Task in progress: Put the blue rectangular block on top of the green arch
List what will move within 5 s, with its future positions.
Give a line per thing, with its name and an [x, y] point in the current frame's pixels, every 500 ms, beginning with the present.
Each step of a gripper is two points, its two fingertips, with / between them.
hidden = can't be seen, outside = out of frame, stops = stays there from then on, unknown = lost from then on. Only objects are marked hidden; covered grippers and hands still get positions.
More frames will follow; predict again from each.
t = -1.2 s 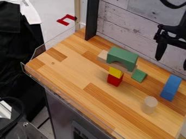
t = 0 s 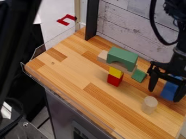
blue rectangular block: [171, 88] [169, 86] [169, 86] [169, 86] [167, 87] [170, 75] [169, 53] [153, 41] [135, 35] [127, 36] [125, 42]
black robot gripper: [151, 91]/[176, 102] [151, 89]/[175, 98] [155, 87]/[180, 95] [157, 88]/[181, 96] [156, 90]/[175, 96] [160, 79]/[177, 83] [159, 60]/[177, 59] [145, 49]/[162, 44] [130, 43]/[145, 37] [124, 45]/[137, 38] [124, 52]/[135, 43]

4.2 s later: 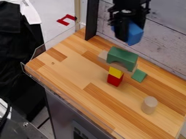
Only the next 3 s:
blue rectangular block: [128, 32] [126, 39] [124, 45] [126, 48] [128, 48] [127, 48] [126, 48]
black robot gripper: [124, 41]/[139, 35] [124, 48]/[136, 40] [124, 55]/[134, 45] [127, 58]/[136, 48] [128, 58]/[138, 48] [126, 58]/[137, 47] [124, 57]/[137, 47]

